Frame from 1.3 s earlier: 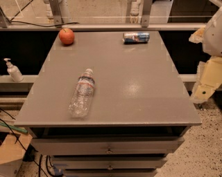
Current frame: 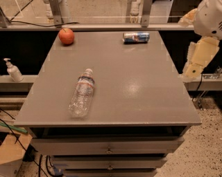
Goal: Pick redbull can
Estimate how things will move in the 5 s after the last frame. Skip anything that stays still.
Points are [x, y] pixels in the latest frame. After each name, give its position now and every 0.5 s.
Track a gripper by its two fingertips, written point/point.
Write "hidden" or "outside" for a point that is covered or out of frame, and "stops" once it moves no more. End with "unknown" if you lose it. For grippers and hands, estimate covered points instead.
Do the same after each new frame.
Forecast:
robot gripper: [184, 80]/[179, 24] [173, 68]/[175, 14] [162, 57]/[169, 7] [153, 50]/[162, 3] [148, 48]/[158, 4] [143, 46]/[153, 5] [135, 43]/[151, 7] [130, 41]/[150, 11] [127, 41]/[148, 14] [125, 41]/[146, 15] [126, 41]/[146, 19]

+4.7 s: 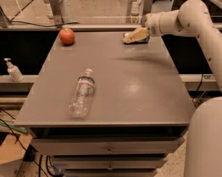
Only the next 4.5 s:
redbull can: [136, 38] [136, 38] [136, 38] [136, 38] [136, 38] [132, 38] [128, 37] [123, 35] [117, 29] [116, 17]
robot gripper: [125, 41]/[146, 16] [126, 42]/[147, 21] [128, 42]/[148, 26] [129, 44]/[149, 30] [129, 46]/[148, 33] [130, 44]/[144, 33] [130, 42]/[140, 33] [129, 39]/[136, 30] [123, 32]/[130, 23] [123, 20]/[130, 9]

